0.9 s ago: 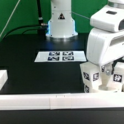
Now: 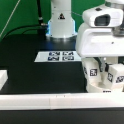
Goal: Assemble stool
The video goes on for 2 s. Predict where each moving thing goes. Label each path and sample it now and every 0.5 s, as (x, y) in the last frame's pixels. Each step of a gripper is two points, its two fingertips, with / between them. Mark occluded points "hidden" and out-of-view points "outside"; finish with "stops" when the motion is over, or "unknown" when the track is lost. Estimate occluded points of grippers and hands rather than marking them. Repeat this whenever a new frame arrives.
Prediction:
gripper: (108, 71)/(121, 70) (103, 71)/(117, 73) (101, 71)/(112, 76) (99, 70)/(106, 76) (97, 67)/(107, 77)

